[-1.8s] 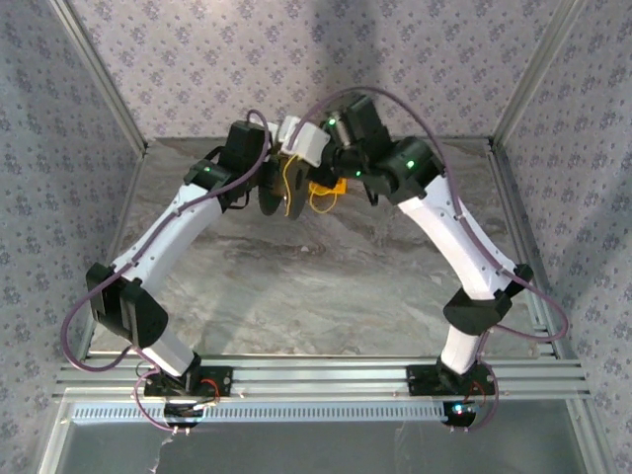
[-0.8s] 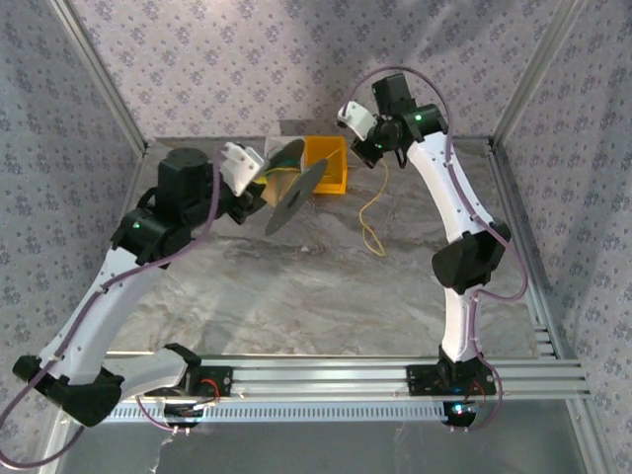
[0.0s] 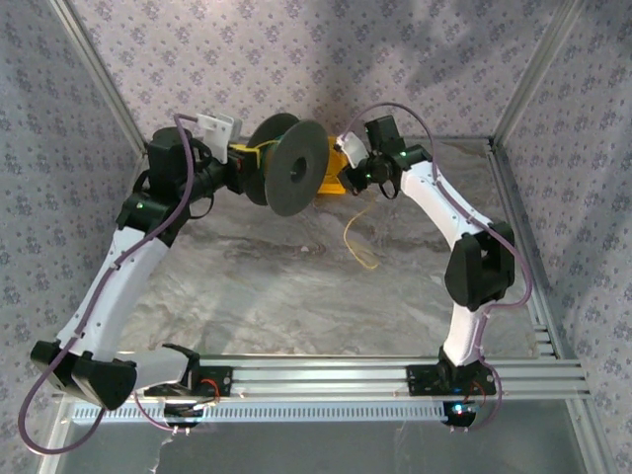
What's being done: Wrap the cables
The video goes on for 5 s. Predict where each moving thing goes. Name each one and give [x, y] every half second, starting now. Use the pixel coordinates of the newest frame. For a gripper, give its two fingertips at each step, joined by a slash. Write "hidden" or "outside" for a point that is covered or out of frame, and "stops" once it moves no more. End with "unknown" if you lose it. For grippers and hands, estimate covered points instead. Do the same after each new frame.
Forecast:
dark grey spool: [284, 164] [271, 152] [257, 140] [244, 128] [272, 168] [285, 198] [287, 205] [282, 198] [277, 191] [277, 187] [279, 184]
yellow cable: [321, 193] [305, 193] [289, 193] [274, 193] [288, 200] [305, 198] [306, 202] [295, 215] [285, 228] stops
robot's left gripper: [255, 150]/[256, 151] [243, 129]/[245, 130] [221, 128]/[223, 128] [215, 124]/[216, 124] [259, 145]/[261, 146] [276, 175]/[277, 176] [278, 181]/[280, 183] [268, 198]/[269, 199] [266, 176]/[267, 178] [268, 163]/[270, 164] [269, 162]/[270, 163]
robot's right gripper: [341, 179]/[343, 177] [347, 196]/[353, 193] [349, 211]/[350, 211] [292, 244]/[293, 243] [279, 209]/[280, 207] [311, 181]/[312, 180] [327, 179]/[329, 177] [343, 172]/[358, 156] [341, 205]/[359, 191] [304, 238]/[323, 237] [298, 243]/[307, 244]

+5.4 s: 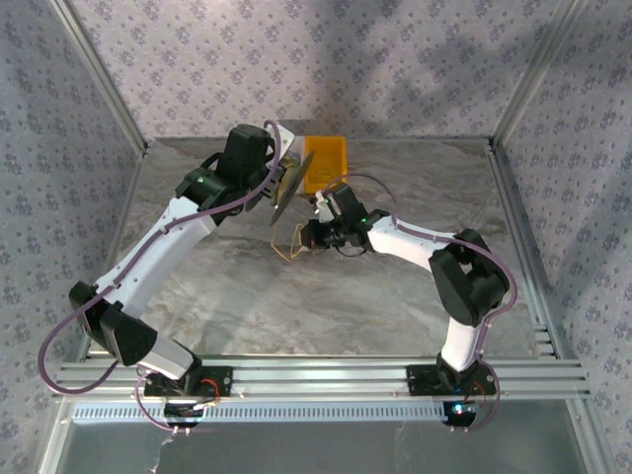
dark grey spool: [279, 183] [271, 182] [277, 199] [287, 212] [272, 203] [277, 174] [273, 135] [275, 142] [283, 187] [288, 212] [288, 214]
yellow cable: [284, 228] [287, 212] [298, 182] [315, 169] [305, 169] [308, 168] [295, 164] [284, 180] [291, 201] [296, 208] [294, 212]
robot's left gripper: [269, 160]/[271, 161] [260, 160]/[261, 161] [274, 175]/[276, 176] [269, 193]/[271, 194] [244, 188]/[245, 189] [242, 153]/[243, 154] [236, 119]/[237, 119] [251, 111]/[253, 110] [273, 159]/[275, 160] [287, 181]/[288, 183] [290, 186]/[292, 188]
robot's right gripper: [301, 240]/[301, 240] [309, 214]/[310, 214] [334, 119]/[334, 119] [366, 91]/[366, 91] [367, 134]/[367, 134] [371, 176]/[371, 176] [343, 196]/[344, 196] [286, 221]/[286, 221] [300, 204]/[300, 203] [318, 191]/[319, 191] [324, 195]/[324, 194]

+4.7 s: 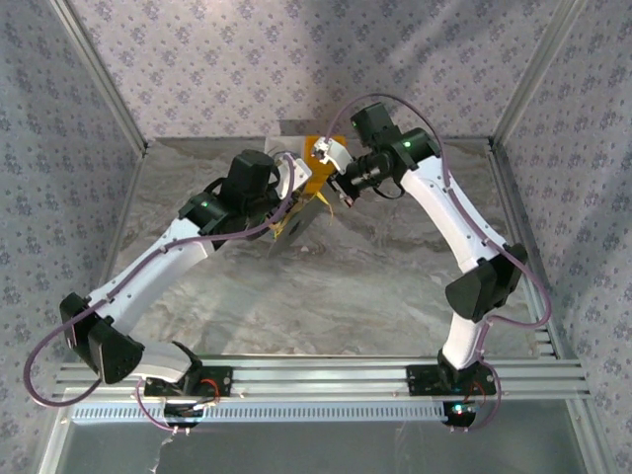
dark grey spool: [290, 214] [286, 214] [283, 214] [281, 212] [285, 208] [287, 205] [285, 198] [281, 191] [293, 206] [302, 211] [307, 203]
yellow cable: [295, 210] [292, 213] [290, 215] [289, 216] [293, 211] [295, 208] [290, 204] [283, 200] [297, 199] [307, 198] [309, 199]
robot's left gripper: [289, 187]/[290, 189] [289, 183]/[290, 184] [279, 191]/[281, 193] [285, 177]/[287, 178] [287, 173]/[289, 175] [288, 169]/[290, 171] [266, 149]/[268, 150] [272, 151]/[274, 152] [275, 175]/[277, 176] [285, 186]/[287, 188] [296, 187]/[298, 189]
robot's right gripper: [322, 194]/[322, 194] [322, 194]/[323, 193] [339, 181]/[349, 171] [344, 207]/[365, 202] [320, 221]/[338, 221] [317, 228]/[325, 229] [312, 237]/[313, 237] [275, 226]/[275, 225] [319, 161]/[319, 160] [337, 155]/[337, 154] [339, 169]/[339, 169]

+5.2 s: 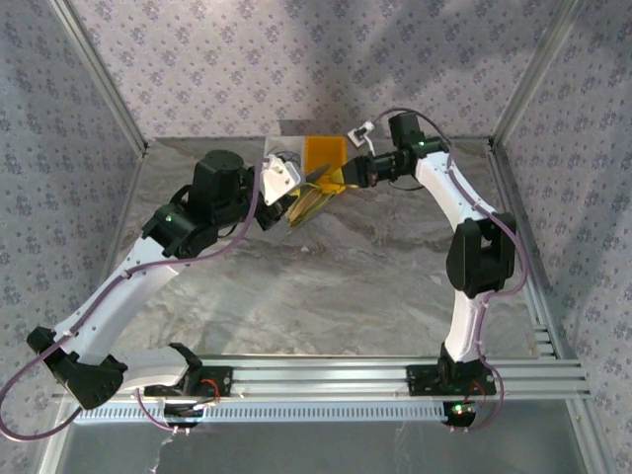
dark grey spool: [308, 200] [312, 205] [315, 201] [316, 223] [321, 228] [328, 230] [335, 231] [333, 243] [331, 255] [330, 262] [330, 264]
yellow cable: [309, 199] [312, 203] [314, 198] [310, 211] [314, 215] [320, 217] [325, 217] [322, 235] [319, 253] [319, 261] [320, 262]
robot's left gripper: [296, 187]/[298, 189] [305, 189]/[307, 191] [309, 183]/[311, 185] [305, 197]/[306, 199] [309, 196]/[309, 197] [315, 193]/[316, 194] [292, 174]/[302, 185] [241, 163]/[266, 179] [207, 205]/[243, 214] [190, 222]/[229, 222] [162, 229]/[201, 221]
robot's right gripper: [333, 179]/[333, 179] [322, 195]/[322, 195] [325, 190]/[327, 191] [376, 154]/[389, 157] [368, 199]/[379, 184] [350, 222]/[352, 211] [357, 220]/[357, 218] [360, 232]/[360, 231] [348, 245]/[349, 245] [342, 248]/[350, 250] [374, 217]/[401, 214]

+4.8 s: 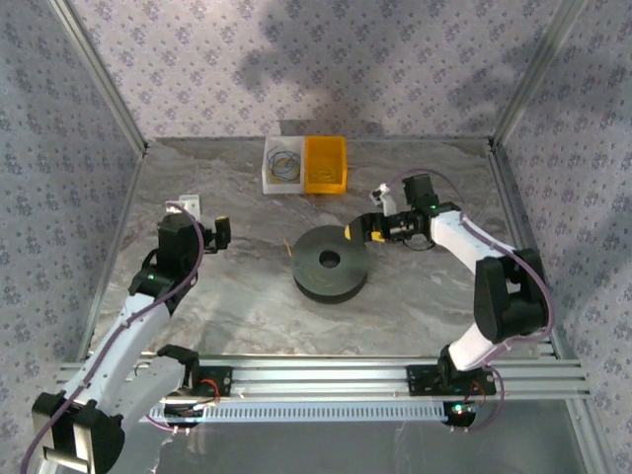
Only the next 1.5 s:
robot's left gripper: [180, 222]/[219, 219] [163, 242]/[199, 234] [169, 235]/[203, 229] [171, 232]/[205, 225]
robot's right gripper: [347, 234]/[366, 235] [406, 226]/[440, 223] [421, 229]/[454, 230] [421, 225]/[455, 226]

